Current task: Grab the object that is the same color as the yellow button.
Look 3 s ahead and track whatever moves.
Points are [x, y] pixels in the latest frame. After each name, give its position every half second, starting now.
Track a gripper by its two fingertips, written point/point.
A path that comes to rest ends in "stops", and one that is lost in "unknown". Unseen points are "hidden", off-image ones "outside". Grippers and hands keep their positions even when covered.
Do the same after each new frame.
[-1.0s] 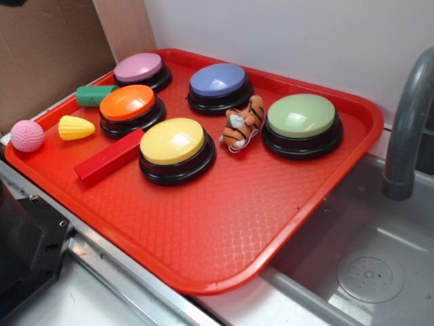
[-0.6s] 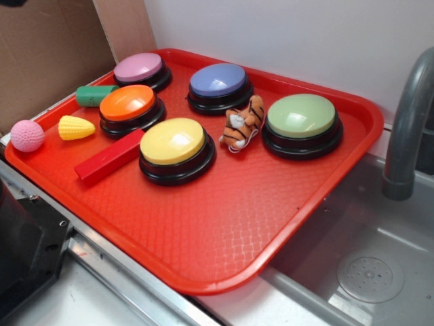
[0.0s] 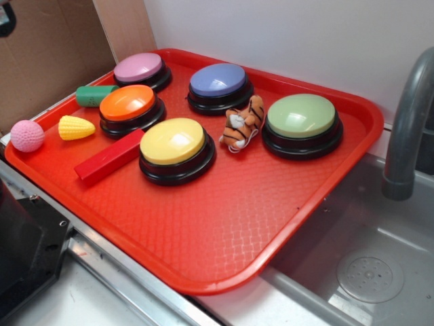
yellow toy corn: [75, 128] [75, 128] [75, 128] [75, 128] [72, 119] [68, 107] [65, 96]
robot's right gripper: outside/[10, 29] outside/[10, 48] [47, 56]/[46, 87] [80, 94]/[76, 123] [95, 118]/[90, 145] [95, 124]/[91, 144] [77, 100]/[84, 118]

